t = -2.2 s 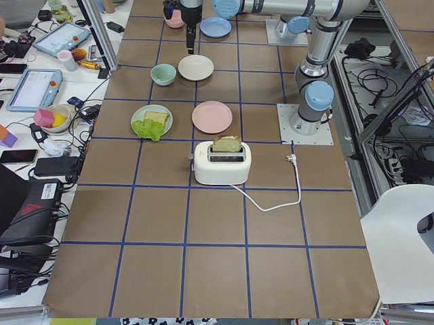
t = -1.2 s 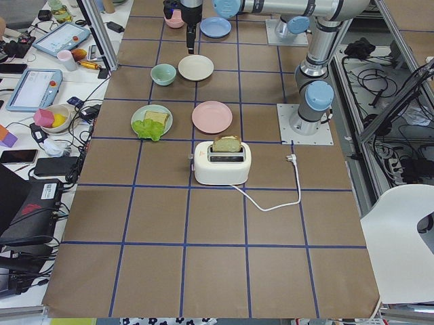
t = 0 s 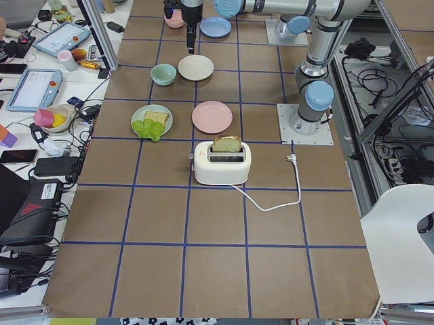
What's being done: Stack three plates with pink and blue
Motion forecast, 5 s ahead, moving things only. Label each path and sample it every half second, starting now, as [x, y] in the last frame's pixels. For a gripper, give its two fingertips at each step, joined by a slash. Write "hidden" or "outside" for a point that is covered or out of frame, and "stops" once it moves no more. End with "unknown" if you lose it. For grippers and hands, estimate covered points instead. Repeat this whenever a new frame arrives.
pink plate: [212, 116] [212, 116] [212, 116] [212, 116] [212, 116] [212, 117] [212, 117] [210, 115] [205, 111] [198, 96] [192, 76]
robot's left gripper: [192, 54]/[193, 40] [192, 54]/[194, 40] [194, 60]/[196, 46] [202, 79]/[203, 66] [210, 99]/[210, 87] [214, 108]/[214, 96] [213, 107]/[213, 103] [211, 104]/[211, 103] [205, 95]/[205, 94] [196, 77]/[196, 76] [190, 57]/[190, 57]
robot's right gripper: outside outside outside outside outside outside outside [212, 3]/outside [216, 9]/[216, 1] [217, 11]/[216, 4] [217, 13]/[216, 7]

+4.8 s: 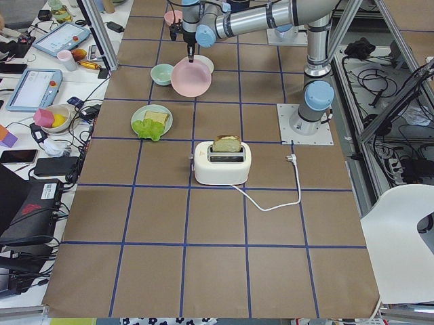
pink plate: [191, 78] [193, 73] [196, 68] [199, 64] [198, 65] stops
robot's left gripper: [192, 64]/[192, 63] [192, 50]/[192, 50] [197, 49]/[198, 48] [199, 51]/[199, 50] [196, 53]/[196, 47] [192, 44]/[192, 33] [197, 34]/[197, 21] [201, 40]/[202, 26] [201, 50]/[202, 36] stops
robot's right gripper: [217, 12]/[216, 6] [217, 15]/[216, 9] [216, 17]/[215, 12] [215, 18]/[215, 14] [215, 20]/[215, 16] [215, 20]/[215, 17] [215, 21]/[215, 18] [215, 20]/[215, 19] [213, 17]/[213, 16] stops

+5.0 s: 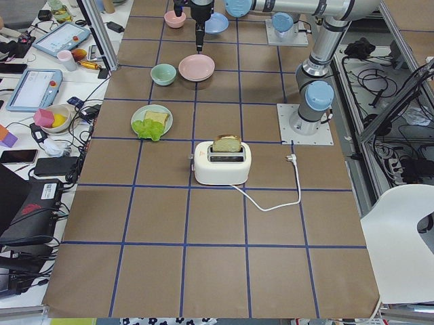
blue plate: [213, 23] [210, 26] [206, 29] [202, 39] [198, 51] [197, 56] [196, 60] [196, 63] stops
robot's right gripper: [213, 15]/[213, 14] [209, 14]/[209, 14] [206, 21]/[206, 21] [201, 30]/[202, 30] [200, 41]/[200, 41] [199, 49]/[199, 49] [197, 51]/[197, 51] [197, 53]/[197, 53] [198, 54]/[198, 54] [198, 55]/[198, 54] [195, 53]/[196, 48]

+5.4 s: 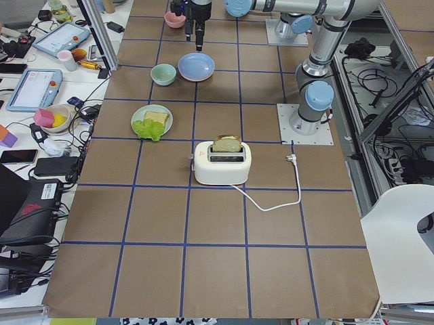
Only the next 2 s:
robot's right gripper: [189, 42]/[192, 36] [189, 23]/[191, 16] [200, 4]/outside outside outside

